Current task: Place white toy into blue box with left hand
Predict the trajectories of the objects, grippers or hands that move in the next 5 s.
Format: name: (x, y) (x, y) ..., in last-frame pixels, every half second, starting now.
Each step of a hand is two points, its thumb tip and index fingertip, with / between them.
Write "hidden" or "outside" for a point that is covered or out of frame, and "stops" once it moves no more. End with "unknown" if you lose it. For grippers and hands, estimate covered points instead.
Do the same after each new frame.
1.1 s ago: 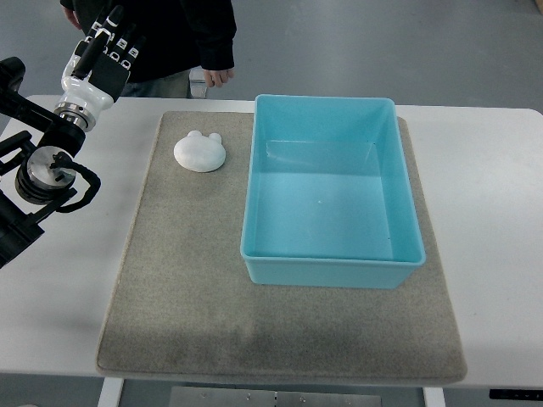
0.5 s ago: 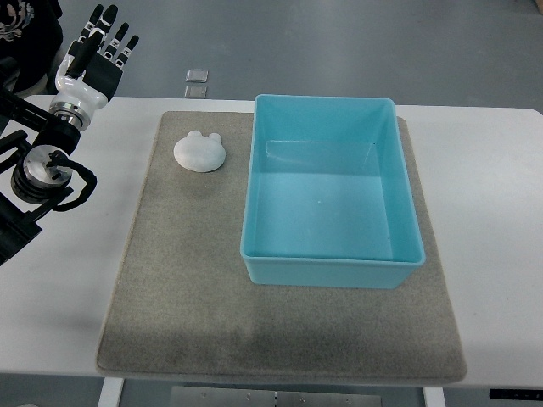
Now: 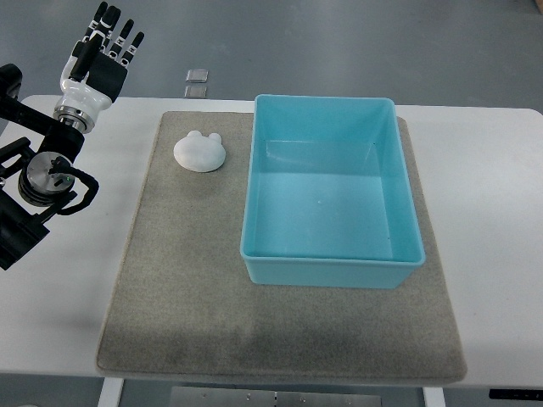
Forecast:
black and white robot hand: (115, 8)/(104, 3) (127, 21)/(115, 15) (136, 33)/(122, 18) (146, 45)/(128, 20) (176, 96)/(166, 48) (176, 142)/(187, 90) (181, 160)/(200, 113) (189, 171)/(211, 129) (197, 175)/(221, 135) (201, 182)/(222, 148) (203, 173)/(218, 150)

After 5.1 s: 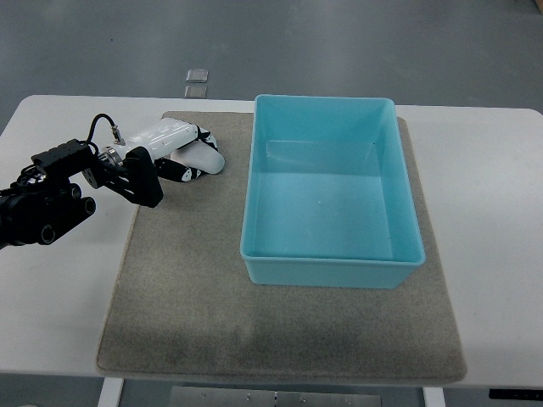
white bunny toy: (199, 154) (211, 85) (303, 125) (325, 207) (330, 203) (317, 211) (312, 213) stops
black and white robot hand: (204, 172)/(217, 150) (220, 102)/(229, 75) (310, 146)/(328, 119) (323, 226)/(352, 205) (319, 201)/(353, 161) (293, 69)/(270, 25) (196, 9)/(156, 0) (169, 29)/(143, 18) (159, 42)/(140, 33) (159, 45)/(147, 40) (156, 33)/(147, 32)

